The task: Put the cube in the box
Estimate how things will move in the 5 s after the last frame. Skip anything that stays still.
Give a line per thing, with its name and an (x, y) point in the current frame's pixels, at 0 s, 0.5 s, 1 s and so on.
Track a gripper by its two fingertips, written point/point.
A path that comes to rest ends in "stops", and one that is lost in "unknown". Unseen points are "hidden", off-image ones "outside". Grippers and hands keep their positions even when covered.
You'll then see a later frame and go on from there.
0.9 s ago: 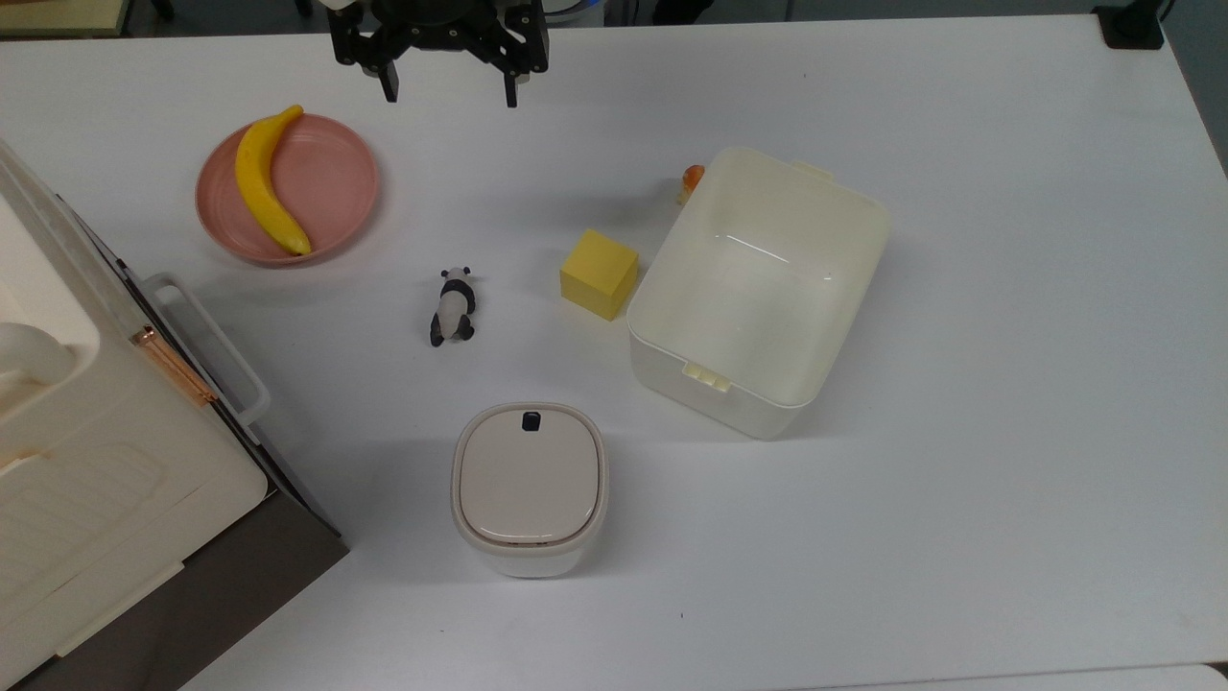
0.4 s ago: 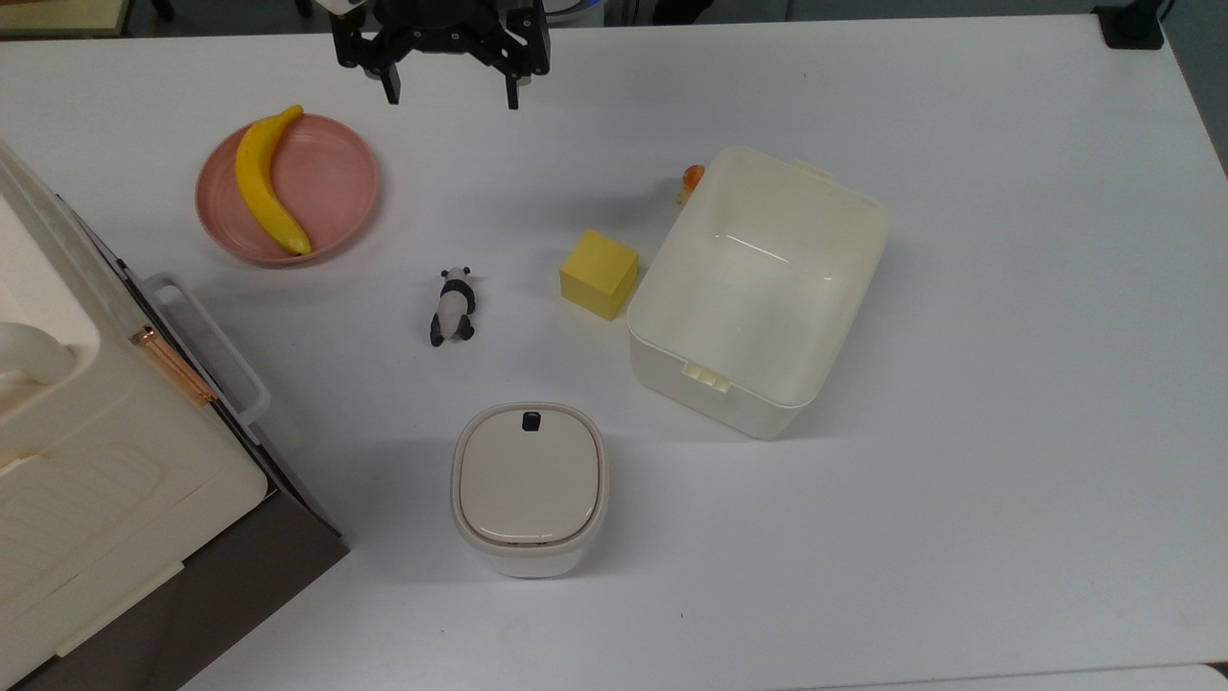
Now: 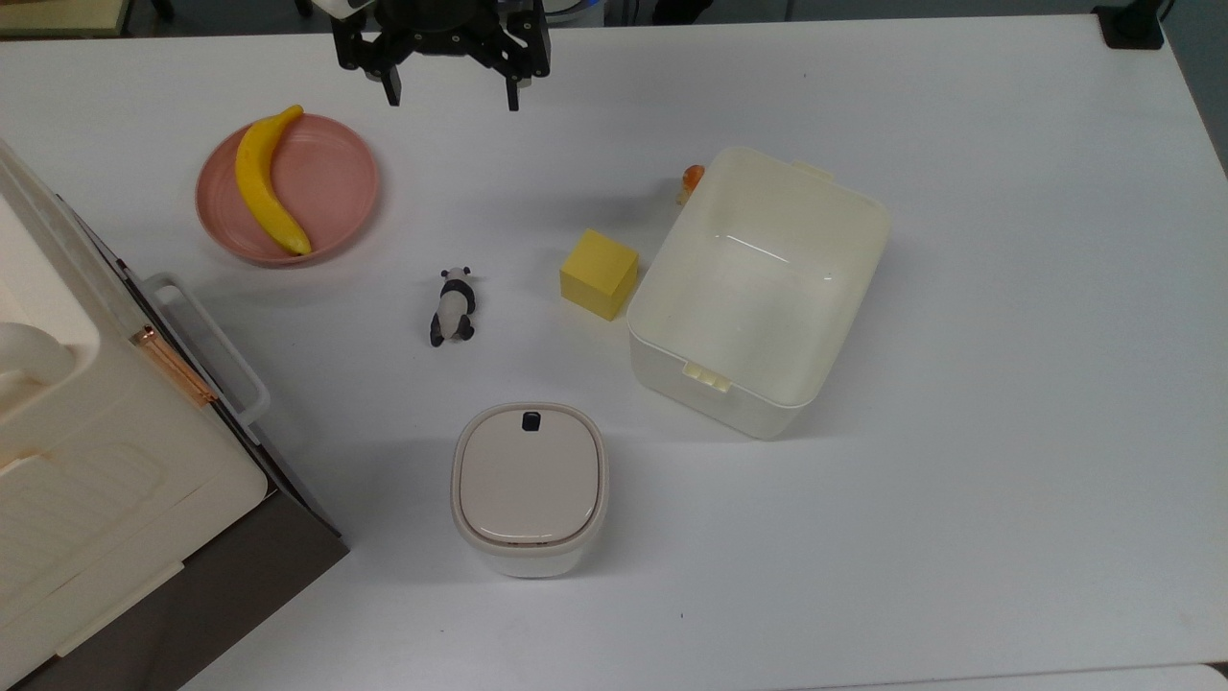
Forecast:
yellow cube: (599, 274) (599, 274) (599, 274) (599, 274) (599, 274) (599, 274) (599, 274) (599, 274) (598, 276) (580, 259) (599, 234)
robot gripper: (395, 104)/(514, 109) (388, 104)/(509, 109) (403, 107)/(523, 111) (422, 111)/(539, 115) (436, 129)/(548, 114) (487, 192)/(573, 135) (542, 257)/(606, 176) (578, 297)/(634, 219) (582, 299)/(629, 233) (556, 271)/(594, 217) (566, 246)/(607, 187)

